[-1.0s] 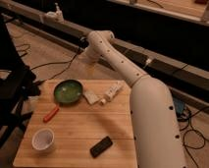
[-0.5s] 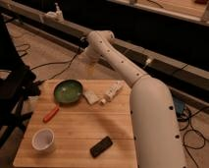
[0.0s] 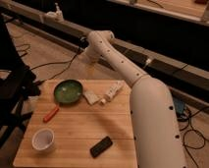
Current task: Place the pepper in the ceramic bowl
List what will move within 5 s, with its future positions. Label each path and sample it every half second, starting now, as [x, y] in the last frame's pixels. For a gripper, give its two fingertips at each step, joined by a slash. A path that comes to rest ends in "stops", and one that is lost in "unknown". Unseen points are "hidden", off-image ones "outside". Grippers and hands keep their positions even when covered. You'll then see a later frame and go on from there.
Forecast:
robot's right gripper: [88, 77]/[82, 59] [88, 77]/[82, 59] [88, 77]/[82, 59] [89, 77]/[82, 60] [86, 83]/[72, 68] [81, 91]/[68, 74] [79, 100]/[66, 84] [79, 101]/[65, 85] [75, 103]/[58, 89] [66, 106]/[47, 94] [57, 111]/[37, 102]

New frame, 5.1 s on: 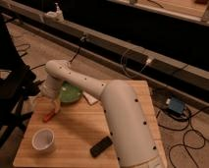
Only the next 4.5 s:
red pepper: [51, 114] [51, 114] [51, 114] [51, 114] [52, 115] [51, 113] [51, 104] [57, 99] [64, 94] [68, 93]
robot's right gripper: [56, 113]/[36, 103] [56, 113]/[36, 103] [54, 118]/[35, 107] [55, 124]/[38, 112] [49, 122]/[42, 118] [49, 119]/[44, 116] [50, 112]/[45, 109] [52, 104]/[47, 100] [61, 100]/[57, 95] [70, 105]/[59, 91]

